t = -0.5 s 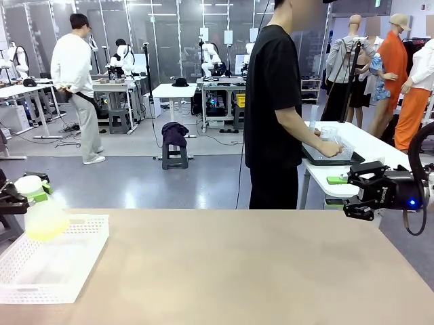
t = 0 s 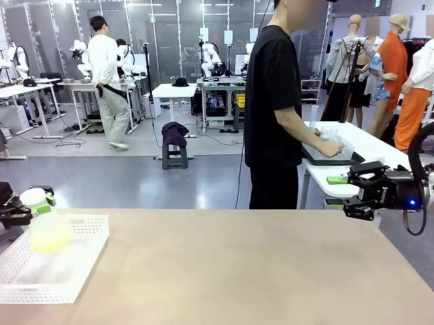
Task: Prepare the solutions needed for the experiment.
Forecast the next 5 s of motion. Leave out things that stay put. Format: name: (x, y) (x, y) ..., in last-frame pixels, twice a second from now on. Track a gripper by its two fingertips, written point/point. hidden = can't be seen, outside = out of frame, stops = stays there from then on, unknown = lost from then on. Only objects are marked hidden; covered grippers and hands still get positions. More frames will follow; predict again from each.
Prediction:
translucent flask with yellow liquid: (46, 223) (49, 230) (51, 236) (53, 240) stops
robot's left gripper: (55, 209)/(60, 203) (58, 218)/(62, 212) (62, 225)/(66, 220) (58, 229)/(68, 217) (51, 233)/(67, 214) (45, 233)/(63, 213) (46, 233)/(63, 213) (38, 232)/(55, 213) (13, 224)/(31, 208) outside/(15, 200) outside/(0, 209)

